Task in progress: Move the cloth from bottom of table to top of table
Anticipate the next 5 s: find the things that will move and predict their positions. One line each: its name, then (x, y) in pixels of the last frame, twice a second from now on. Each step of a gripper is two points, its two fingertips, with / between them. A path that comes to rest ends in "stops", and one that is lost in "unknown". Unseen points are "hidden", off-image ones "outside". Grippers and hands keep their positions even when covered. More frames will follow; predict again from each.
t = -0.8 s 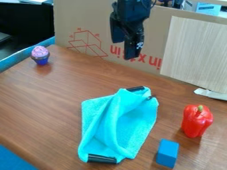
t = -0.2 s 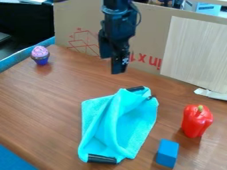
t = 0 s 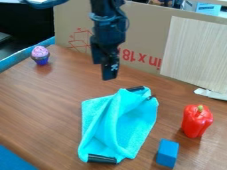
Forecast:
turquoise cloth: (117, 124) (117, 125) (118, 124) (124, 117) (124, 100) (122, 98) (118, 114) (124, 114) (129, 109) (130, 98) (122, 106)
black robot gripper: (109, 79)/(98, 64) (116, 113)/(109, 97) (120, 125)/(114, 108) (127, 117)/(120, 102) (128, 101)/(118, 88) (125, 100)/(115, 87) (120, 116)/(111, 101) (126, 116)/(117, 102) (132, 110)/(121, 97) (132, 100)/(121, 87) (125, 108)/(114, 94)

